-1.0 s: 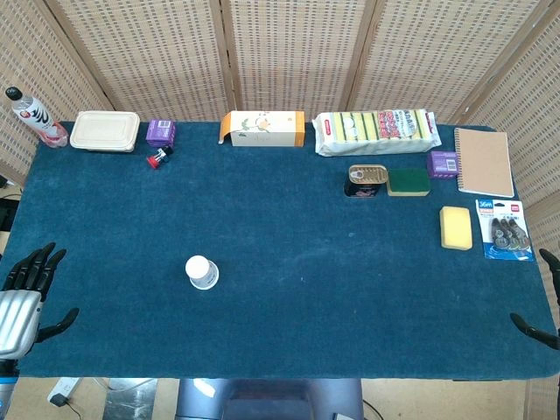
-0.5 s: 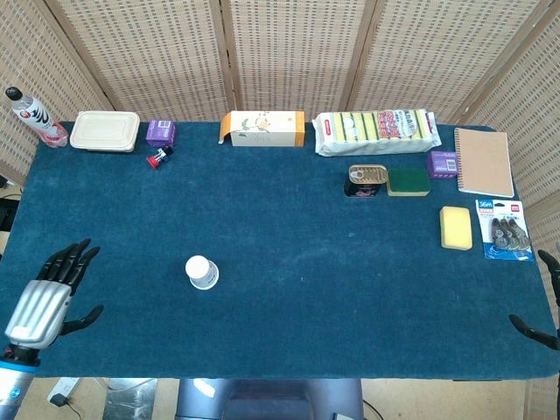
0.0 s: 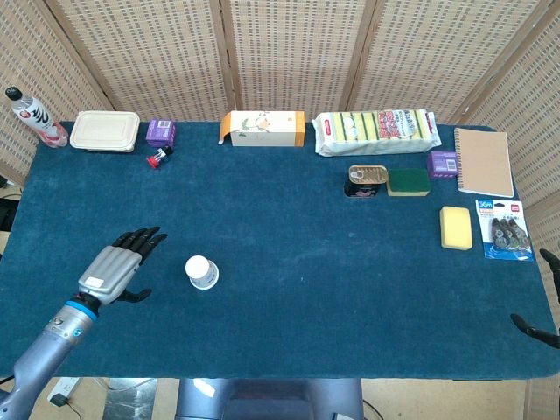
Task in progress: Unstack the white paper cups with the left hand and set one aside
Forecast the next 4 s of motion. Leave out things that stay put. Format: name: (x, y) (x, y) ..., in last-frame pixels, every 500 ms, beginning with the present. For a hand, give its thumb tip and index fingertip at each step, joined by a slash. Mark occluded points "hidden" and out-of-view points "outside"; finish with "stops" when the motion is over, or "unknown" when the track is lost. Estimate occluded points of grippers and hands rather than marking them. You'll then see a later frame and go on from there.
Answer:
white paper cup: (202, 272) (202, 272) (202, 272) (202, 271) (203, 265) (174, 254) (149, 267) (172, 270) (178, 269)
left robot hand: (150, 291)/(166, 235) (177, 289)/(197, 240) (188, 285)/(204, 248) (192, 281)/(205, 250) (191, 275)/(204, 246) (159, 266)/(170, 234) (136, 276)/(144, 248) (160, 278)/(170, 251) (166, 277)/(176, 250)

